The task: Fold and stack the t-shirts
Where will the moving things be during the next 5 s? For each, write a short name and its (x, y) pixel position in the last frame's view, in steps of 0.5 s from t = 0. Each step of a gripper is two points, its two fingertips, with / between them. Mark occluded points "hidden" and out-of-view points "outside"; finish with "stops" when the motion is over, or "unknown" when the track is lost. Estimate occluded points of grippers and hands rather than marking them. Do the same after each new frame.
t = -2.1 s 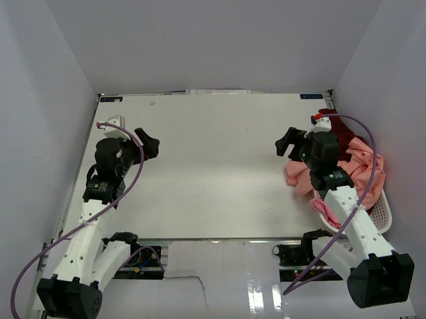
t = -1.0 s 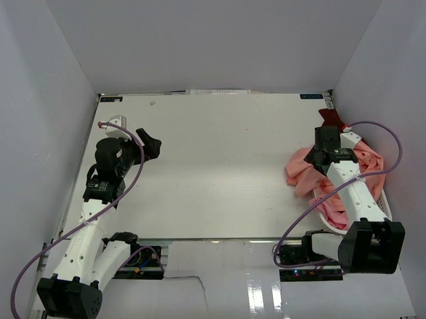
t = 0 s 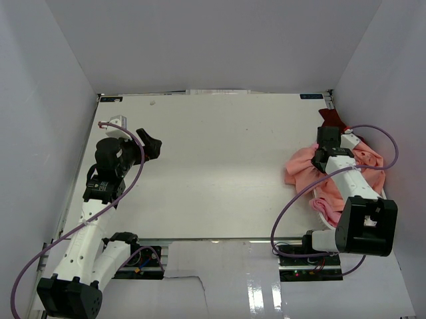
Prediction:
salmon t-shirt: (335, 173) (334, 171) (333, 153) (276, 144) (248, 172) (243, 167) stops
robot's left gripper: (140, 146)/(160, 141) (142, 146)/(161, 142) (143, 146)/(162, 142) (143, 146)/(162, 142) (142, 145)/(161, 141) (148, 143)/(167, 145) stops
robot's right gripper: (323, 167)/(323, 167) (334, 151)/(334, 151) (327, 91)/(327, 91) (235, 83)/(235, 83) (203, 145)/(203, 145) (186, 125)/(186, 125) (196, 118)/(211, 113) (249, 159)/(268, 154) (259, 164)/(279, 159) (268, 166)/(268, 165) (272, 155)/(272, 155)

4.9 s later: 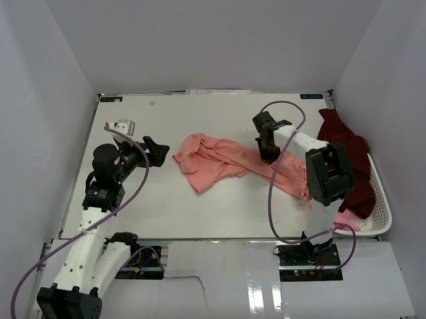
salmon t-shirt: (242, 164) (244, 164) (243, 164) (242, 164) (241, 164) (240, 160) (228, 159) (216, 169) (216, 173) stops
robot's left gripper: (149, 144)/(168, 146) (149, 144)/(168, 146) (149, 144)/(168, 146) (149, 144)/(168, 146) (149, 144)/(168, 146) (149, 144)/(168, 146) (149, 144)/(168, 146) (149, 144)/(168, 146) (149, 144)/(168, 146) (157, 148)/(175, 149) (177, 146)/(195, 149)
robot's right gripper: (270, 163)/(270, 163) (270, 115)/(277, 115) (255, 149)/(276, 145) (253, 163)/(272, 160) (258, 162)/(259, 162) (259, 161)/(259, 161) (227, 141)/(227, 140) (205, 170)/(205, 170) (201, 171)/(215, 166) (224, 158)/(241, 154) (222, 161)/(237, 158)

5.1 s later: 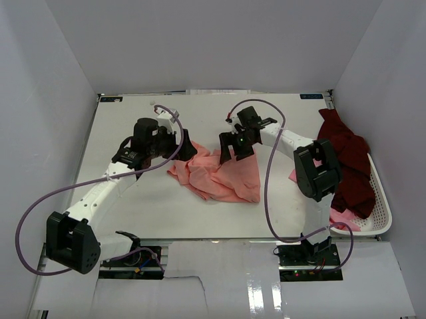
salmon t-shirt: (217, 173) (217, 173) (226, 147) (227, 153) (233, 167) stops
robot's left gripper: (178, 147)/(196, 151) (175, 147)/(194, 151) (174, 147)/(193, 150) (174, 149)/(193, 151) (175, 150)/(193, 152) (174, 150)/(193, 153) (174, 151)/(193, 153) (163, 154)/(181, 152) stops
robot's right gripper: (221, 162)/(236, 160) (223, 163)/(223, 163) (238, 110)/(238, 110) (233, 179)/(233, 179) (239, 188)/(254, 185) (230, 168)/(244, 164) (221, 167)/(234, 160) (200, 151)/(212, 140) (209, 152)/(221, 145) (214, 149)/(226, 143) (215, 150)/(226, 144)

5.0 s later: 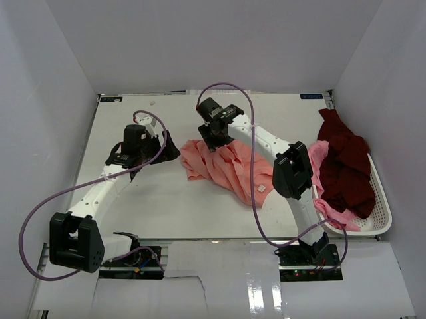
salmon t-shirt: (234, 168) (234, 168) (234, 169) (234, 170) (235, 173) (240, 177) (240, 177) (236, 178) (227, 178) (220, 179) (216, 179)
robot's left gripper: (161, 156)/(179, 152) (161, 155)/(179, 152) (161, 156)/(179, 153) (161, 156)/(179, 153) (167, 158)/(184, 156) (194, 167)/(209, 167) (196, 173)/(211, 170) (198, 169)/(198, 169) (165, 164)/(165, 164) (152, 164)/(152, 164) (152, 163)/(152, 163)
robot's right gripper: (215, 150)/(226, 144) (215, 151)/(225, 146) (221, 154)/(222, 154) (226, 152)/(226, 152) (236, 164)/(236, 164) (236, 169)/(236, 169) (235, 169)/(235, 169) (242, 168)/(242, 168) (253, 177)/(253, 177) (260, 181)/(260, 181) (250, 197)/(250, 197)

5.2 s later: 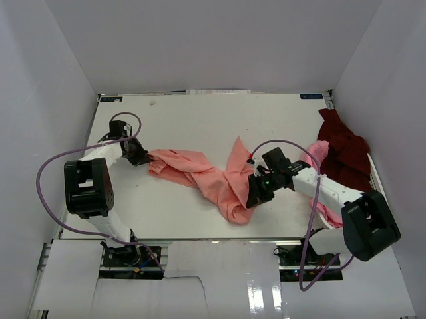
robot's left gripper: (151, 160)/(151, 160) (149, 161)/(153, 158) (148, 164)/(154, 158) (148, 164)/(155, 158) (149, 164)/(155, 159) (149, 164)/(155, 159) (149, 164)/(155, 159) (150, 164)/(156, 159) (150, 164)/(156, 159) (147, 161)/(159, 152) (149, 147)/(163, 138)
robot's right gripper: (247, 206)/(247, 206) (245, 200)/(255, 200) (248, 208)/(257, 212) (248, 210)/(255, 215) (248, 207)/(254, 212) (247, 210)/(250, 213) (252, 208)/(252, 208) (256, 201)/(258, 202) (256, 203)/(256, 203) (242, 148)/(242, 148) (227, 139)/(227, 139)

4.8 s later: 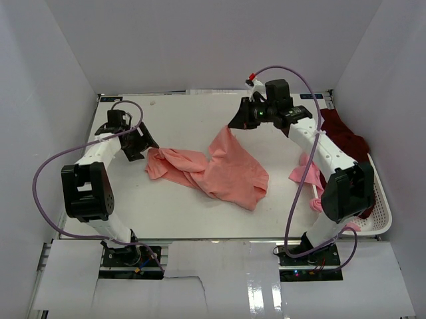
salmon t-shirt: (216, 169) (216, 175) (217, 175) (217, 175) (217, 175) (217, 174) (217, 174) (217, 172) (222, 160) (228, 153) (233, 149)
robot's left gripper: (145, 156)/(158, 147) (181, 142)/(196, 138) (197, 152)/(212, 150) (205, 160)/(220, 159) (204, 162)/(220, 162) (202, 160)/(218, 160) (199, 157)/(215, 157) (193, 154)/(210, 153) (191, 121)/(205, 121) (201, 121)/(211, 123) (200, 123)/(210, 134)
robot's right gripper: (228, 126)/(228, 126) (231, 164)/(231, 164) (237, 163)/(238, 163) (234, 145)/(238, 145) (236, 144)/(249, 141) (236, 152)/(247, 145) (237, 154)/(243, 150) (235, 137)/(235, 137) (252, 96)/(252, 96) (264, 79)/(264, 79) (259, 83)/(259, 83)

